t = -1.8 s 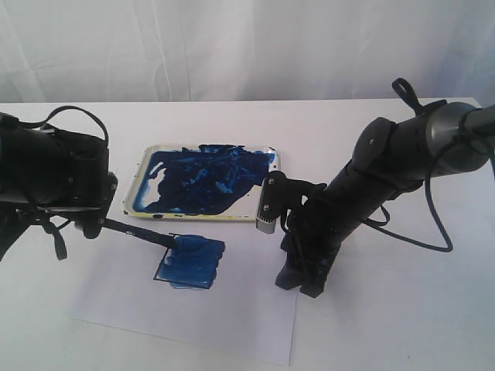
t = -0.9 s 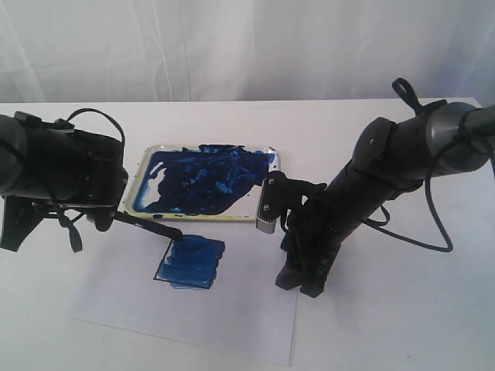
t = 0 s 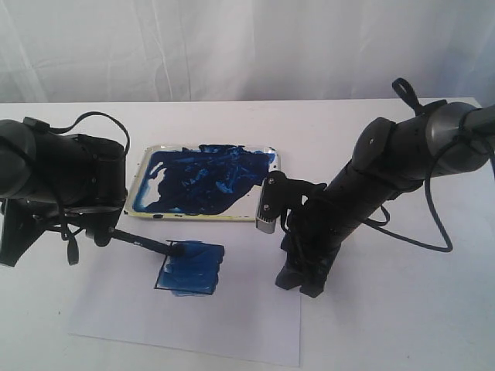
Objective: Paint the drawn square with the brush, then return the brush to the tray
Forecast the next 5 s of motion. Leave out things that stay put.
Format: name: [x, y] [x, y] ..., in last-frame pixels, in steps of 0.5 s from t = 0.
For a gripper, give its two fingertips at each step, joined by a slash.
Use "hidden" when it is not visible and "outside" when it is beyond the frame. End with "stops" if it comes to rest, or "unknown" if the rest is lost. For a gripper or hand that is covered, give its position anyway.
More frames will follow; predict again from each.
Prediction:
black paintbrush: [120, 235] [117, 230] [114, 218] [112, 224] [112, 241] [113, 234] [117, 232] [115, 234] [114, 217] [123, 202] [120, 177]
white paper with drawn square: [196, 292] [196, 289] [196, 290] [196, 291] [196, 291] [196, 290] [196, 286] [196, 284] stops
robot's left gripper: [18, 195]/[13, 208] [14, 182]/[10, 195] [11, 180]/[5, 193] [14, 188]/[8, 200] [14, 202]/[8, 215] [3, 190]/outside [17, 191]/[12, 205] [10, 193]/[5, 206] [5, 181]/[1, 194] [2, 166]/outside outside

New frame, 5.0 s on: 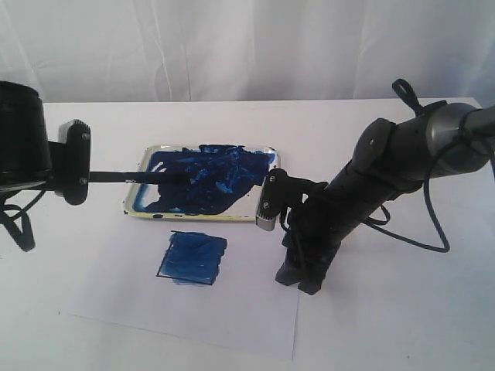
black paintbrush: [120, 177] [105, 172] [118, 165] [129, 165] [132, 170] [135, 174] [133, 172] [136, 164] stops
robot's left gripper: outside outside outside [43, 129]/[40, 141] [52, 138]/[49, 148] [68, 151]/[66, 161] [71, 148]/[67, 166] [67, 151]/[64, 169] [69, 148]/[68, 167] [64, 152]/[65, 155] [36, 181]/[39, 183]
robot's right gripper: [303, 252]/[313, 222] [304, 223]/[316, 191] [313, 185]/[332, 169] [398, 179]/[398, 179] [414, 173]/[414, 173] [414, 171]/[414, 171] [414, 170]/[414, 170] [414, 170]/[414, 170] [414, 169]/[414, 169] [413, 168]/[413, 168] [399, 167]/[399, 167]

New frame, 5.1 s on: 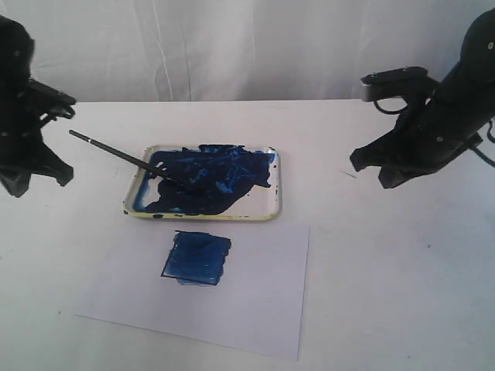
robot's left gripper: [19, 187]/[22, 189] outside outside outside outside outside outside outside outside outside outside
robot's right gripper: [408, 164]/[408, 164] [476, 171]/[476, 171] outside outside outside outside outside outside outside outside outside

